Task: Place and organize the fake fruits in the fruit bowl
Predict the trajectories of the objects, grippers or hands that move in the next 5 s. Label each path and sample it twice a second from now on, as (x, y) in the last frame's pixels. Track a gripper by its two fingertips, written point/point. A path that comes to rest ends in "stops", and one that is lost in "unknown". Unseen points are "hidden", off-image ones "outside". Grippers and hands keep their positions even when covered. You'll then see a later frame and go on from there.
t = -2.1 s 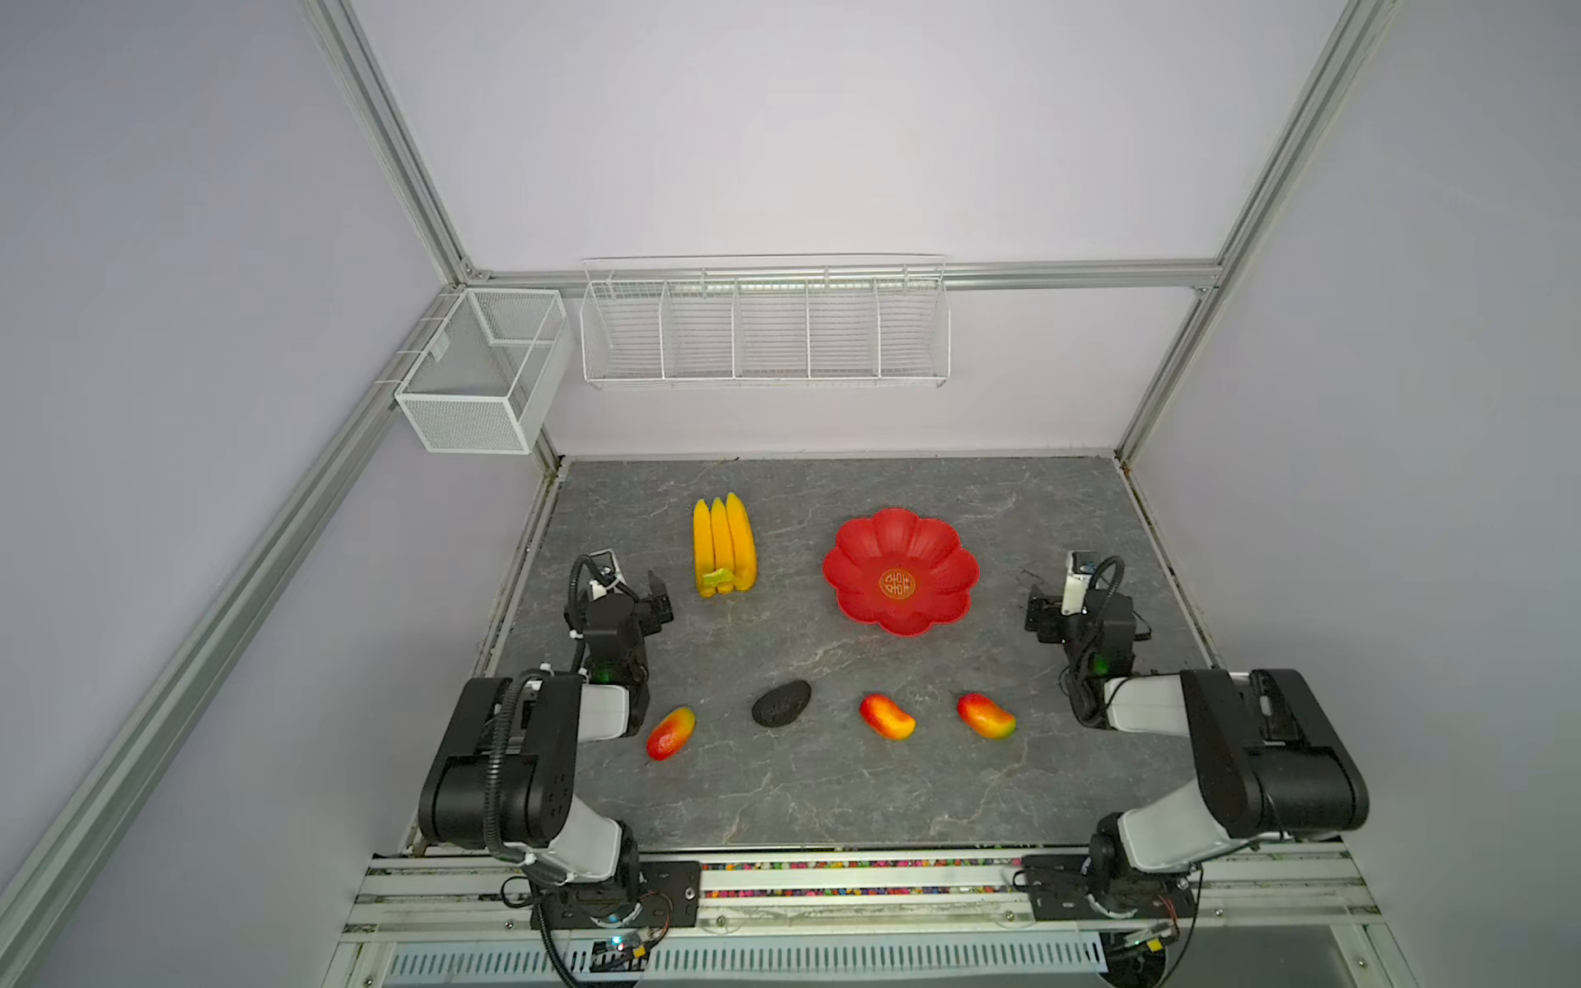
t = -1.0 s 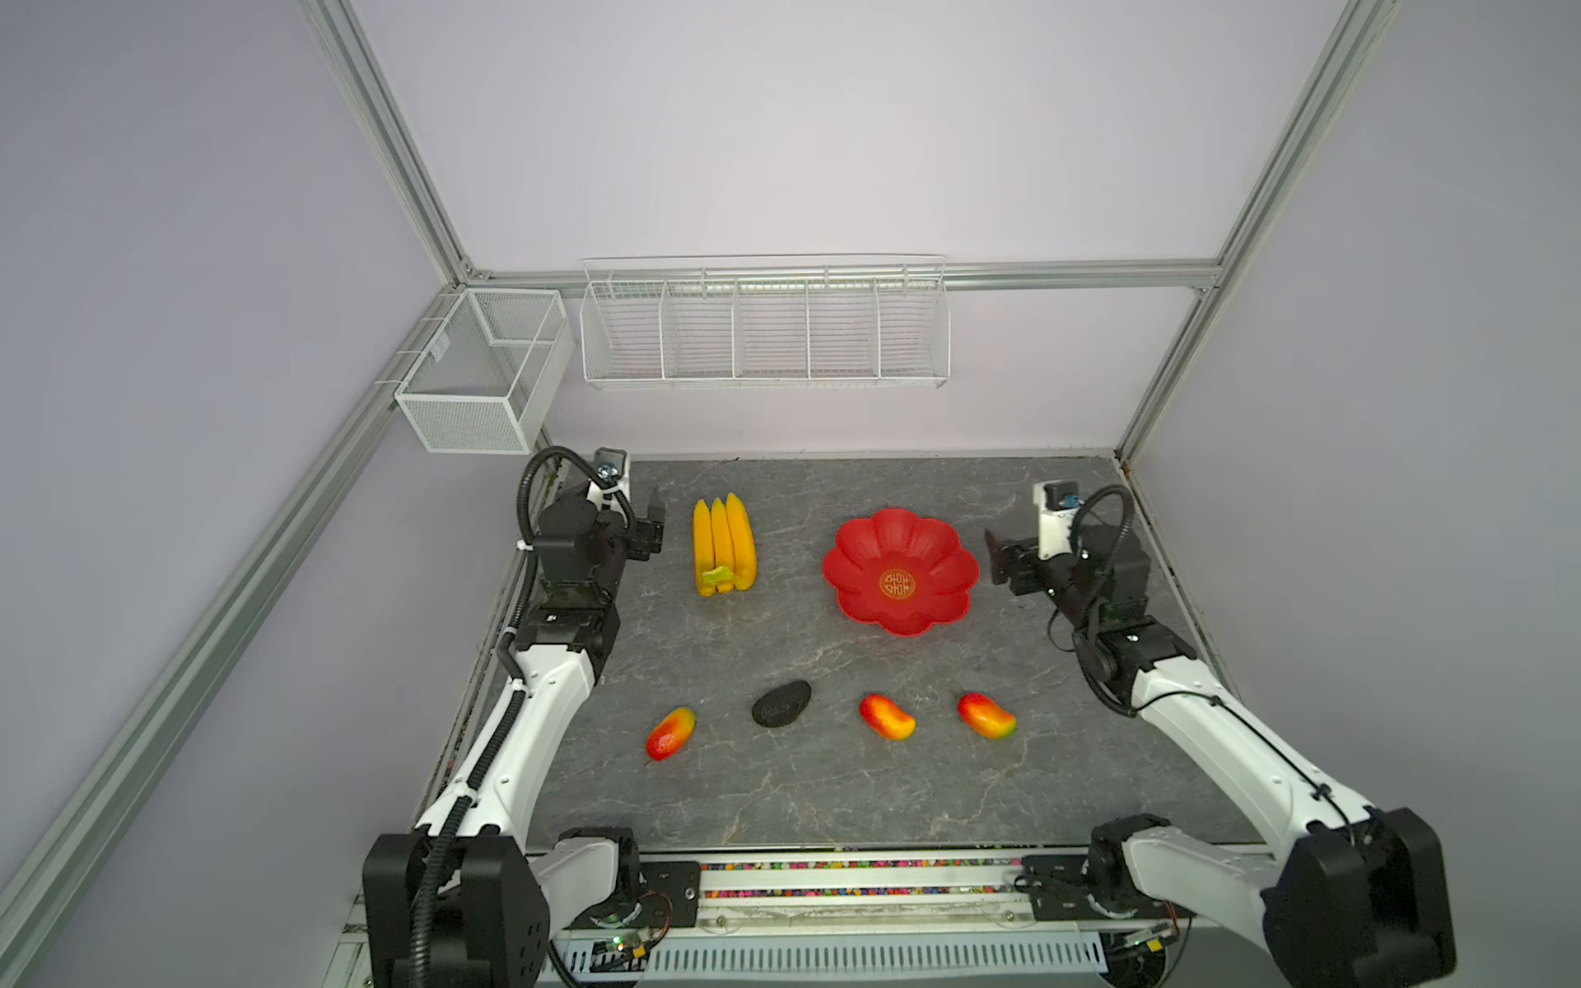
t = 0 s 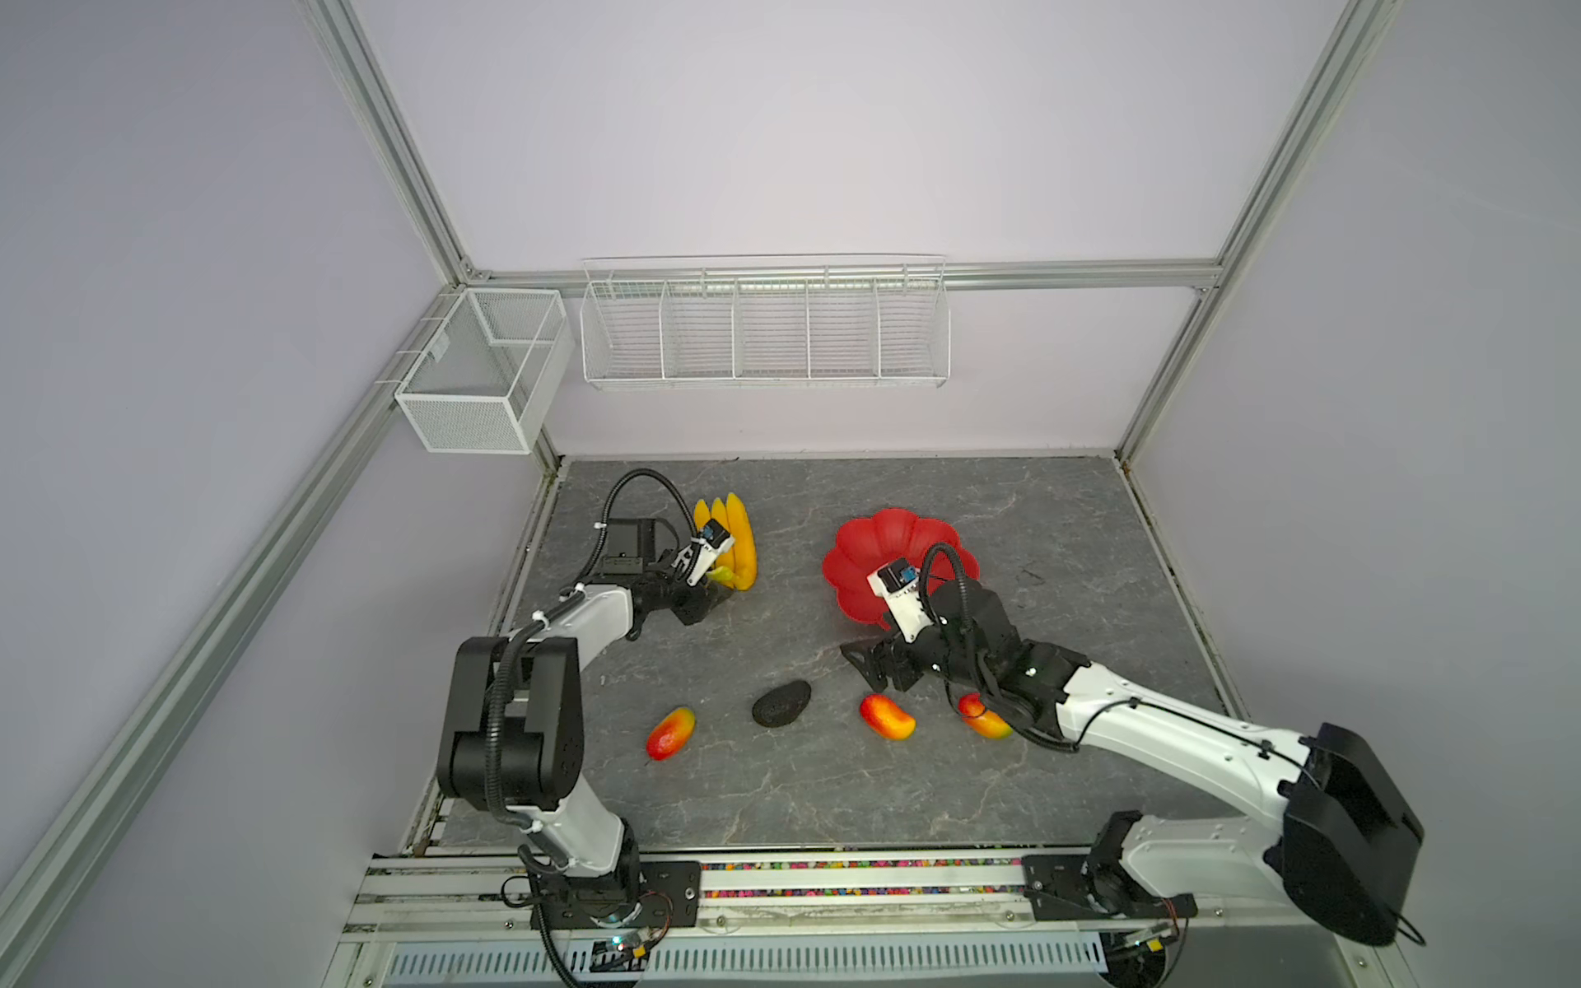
yellow banana bunch: (724, 543) (737, 524) (846, 511) (909, 529) (905, 562) stops
red-yellow mango: (986, 716) (986, 716) (986, 716) (986, 716) (986, 716) (986, 716) (986, 716) (987, 708) (996, 668) (983, 630) (964, 593)
left gripper: (709, 576)/(726, 593) (732, 562)/(746, 573) (840, 552)/(855, 566) (912, 569)/(927, 576) (924, 595)/(941, 590) (911, 628)/(943, 604) (871, 713)/(907, 681) (847, 761)/(885, 719) (847, 724)/(876, 671) (828, 708)/(859, 669) (804, 697)/(839, 678)
right gripper: (840, 647)/(874, 684) (900, 616)/(925, 659) (985, 606)/(999, 647) (1014, 621)/(1026, 657) (1007, 635)/(1023, 669) (995, 655)/(1008, 688) (969, 677)/(968, 717) (955, 678)/(961, 719) (977, 634)/(976, 669) (965, 596)/(963, 630) (945, 560)/(944, 594)

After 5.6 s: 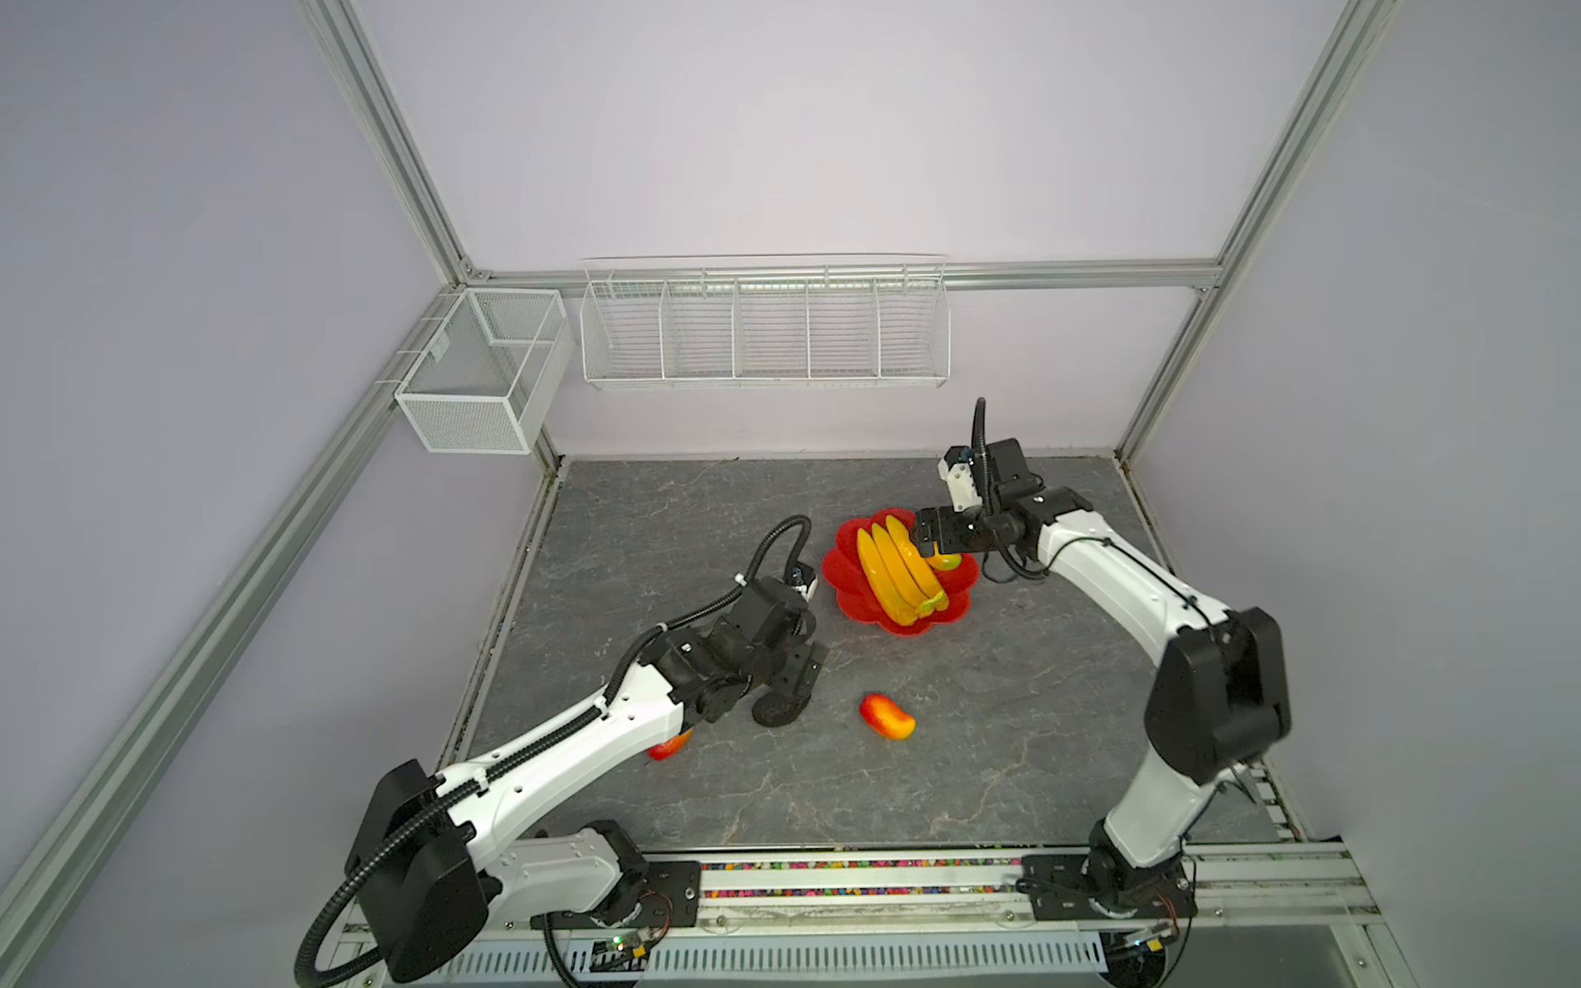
dark avocado: (781, 704) (781, 704) (781, 704) (818, 635) (852, 573) stops
left gripper: (776, 684)/(815, 689) (768, 719)/(798, 739) (766, 709)/(803, 724) (805, 642)/(837, 652) (837, 577)/(869, 581) (841, 576)/(873, 580) (840, 583)/(872, 588) (833, 578)/(872, 585) (781, 687)/(800, 649) (772, 711)/(788, 664) (773, 714)/(791, 666)
right gripper: (921, 516)/(921, 551) (902, 687)/(931, 719) (897, 682)/(926, 714) (924, 647)/(946, 682) (921, 641)/(951, 675) (923, 640)/(952, 674) (924, 640)/(954, 674) (912, 664)/(941, 697) (866, 699)/(892, 734) (864, 709)/(889, 743) (872, 712)/(899, 745)

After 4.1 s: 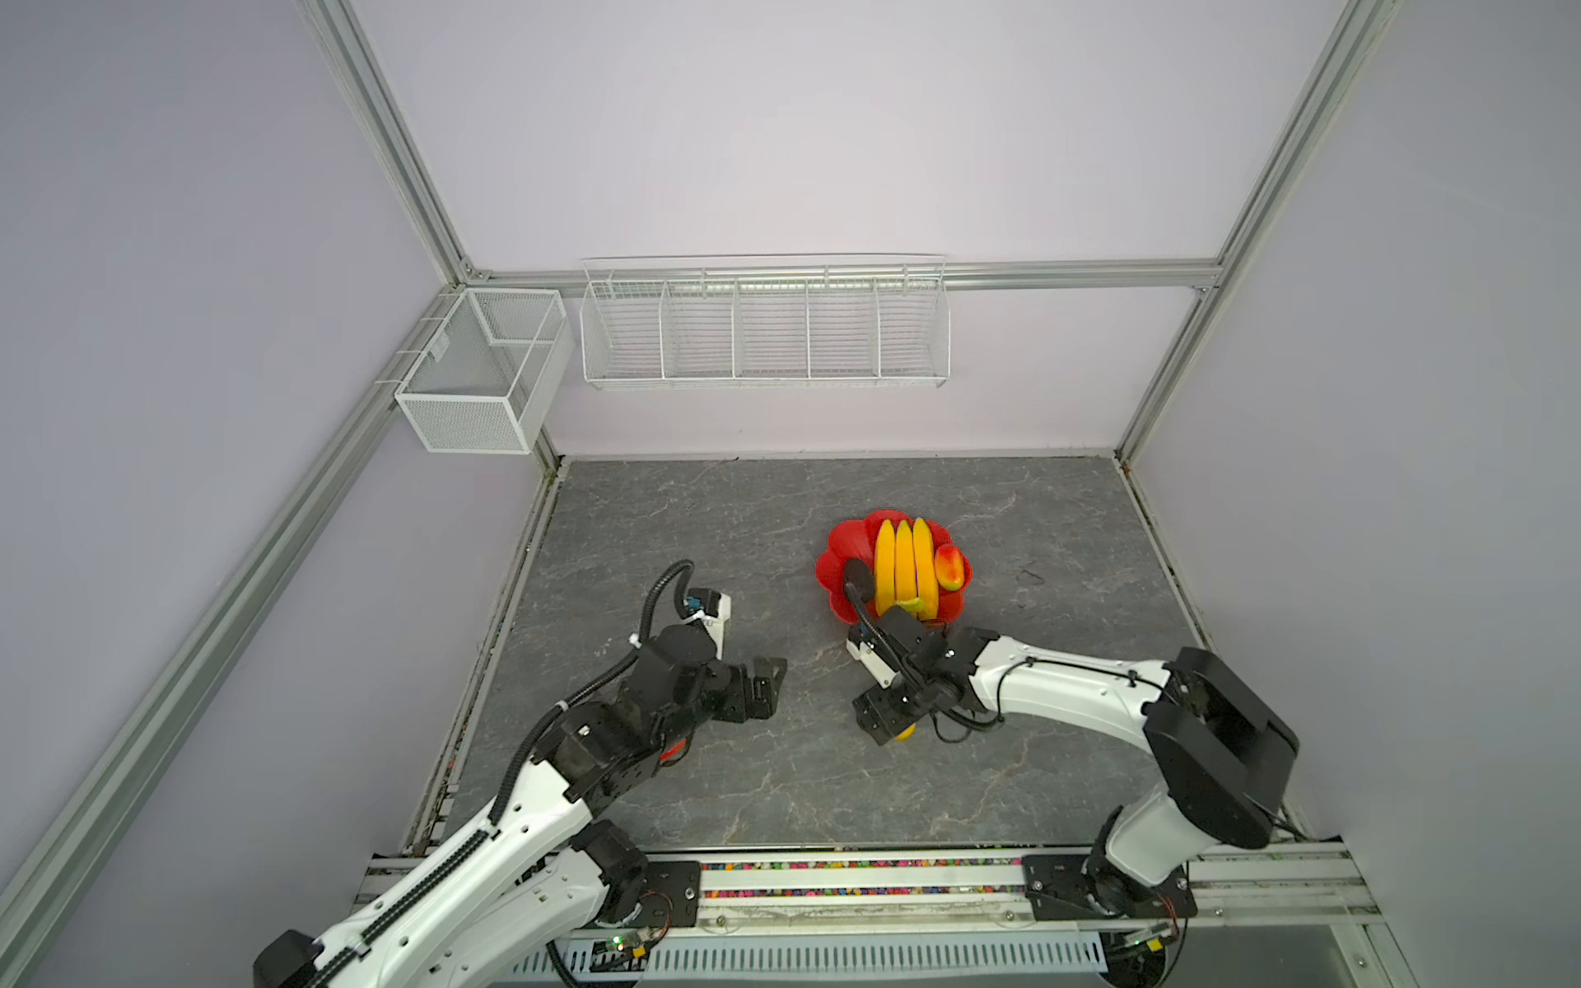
red-yellow mango: (887, 716) (887, 716) (887, 716) (887, 718) (866, 673) hidden hidden hidden (864, 546) stops
left gripper: (771, 709)/(786, 662) (772, 712)/(789, 664) (773, 715)/(792, 666) (773, 722)/(794, 673) (772, 719)/(792, 668) (775, 695)/(789, 643) (752, 690)/(773, 654) (710, 703)/(748, 693) (678, 718)/(726, 724) (663, 733)/(708, 742) (674, 733)/(712, 743)
right gripper: (857, 706)/(882, 741) (865, 710)/(891, 743) (874, 713)/(900, 745) (865, 709)/(891, 743) (847, 663)/(868, 695) (849, 569)/(864, 600) (849, 526)/(860, 558) (839, 526)/(849, 558) (836, 584)/(853, 614) (843, 727)/(879, 753) (844, 748)/(884, 773)

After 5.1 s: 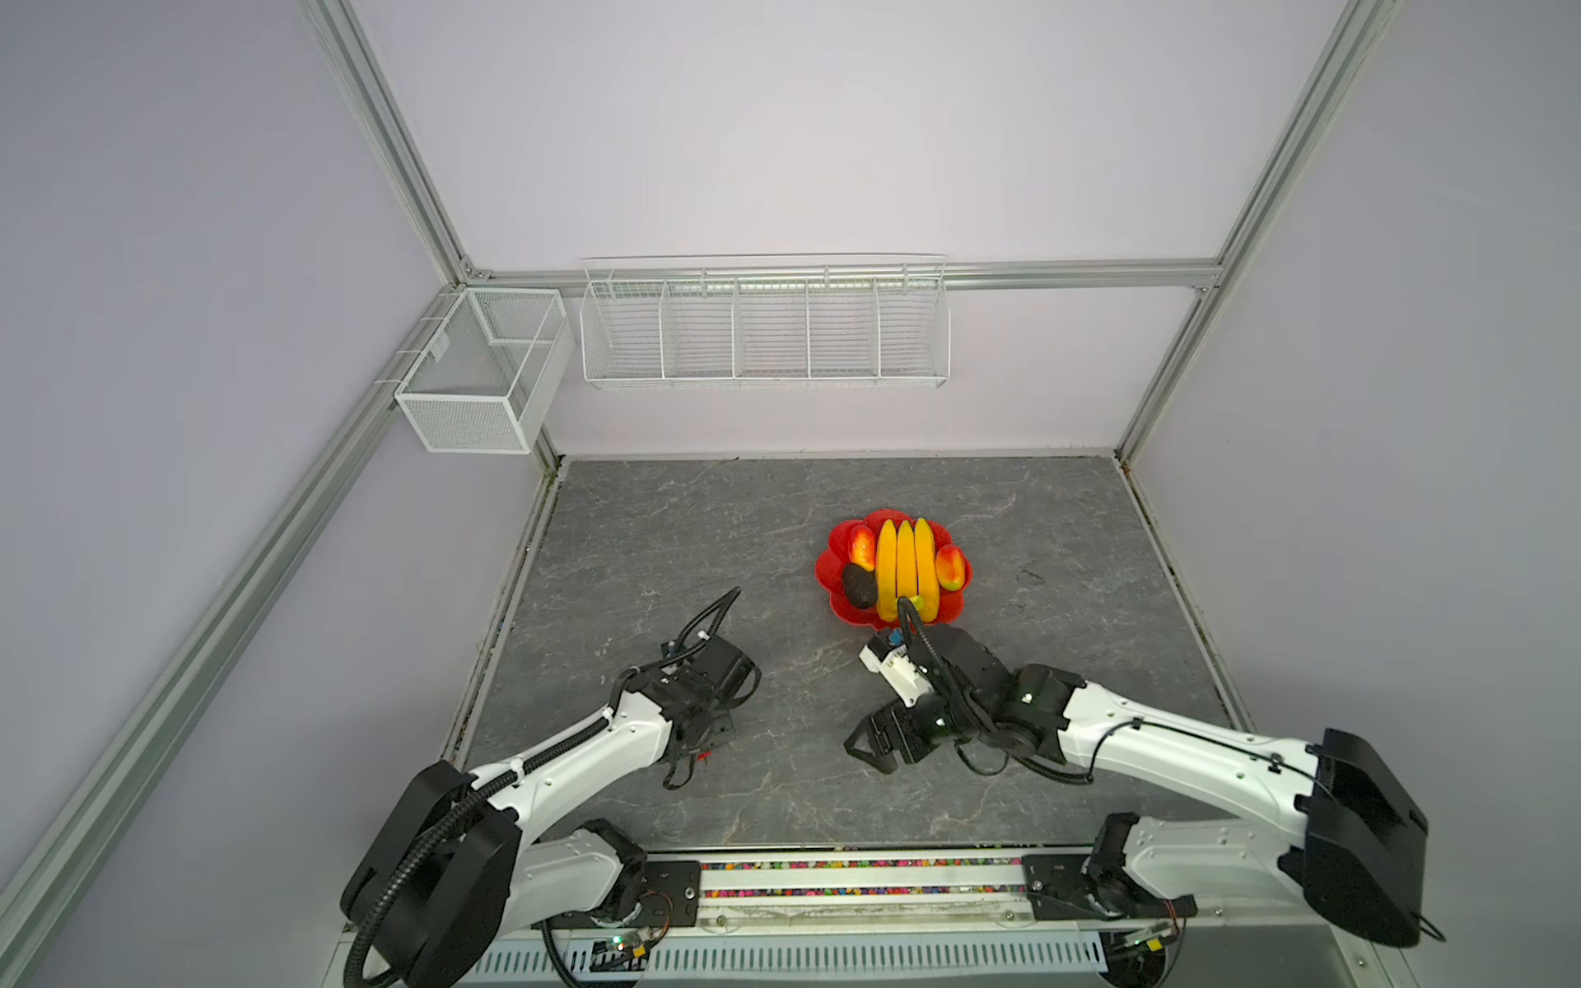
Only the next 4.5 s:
red-yellow mango: (697, 736) hidden hidden hidden (837, 573) stops
left gripper: (679, 731)/(716, 741) (790, 605)/(807, 634) (837, 564)/(860, 585) (829, 572)/(860, 585) (827, 567)/(870, 577) (751, 576)/(782, 584) (644, 593)/(686, 595) (595, 595)/(641, 592) (610, 581)/(650, 577) (615, 576)/(652, 571)
right gripper: (845, 746)/(884, 771) (889, 689)/(921, 717) (907, 669)/(937, 699) (911, 667)/(943, 697) (914, 660)/(946, 692) (1012, 591)/(1030, 623) (1052, 608)/(1055, 643) (1050, 611)/(1059, 634) (1029, 591)/(1056, 597) (1028, 585)/(1057, 590)

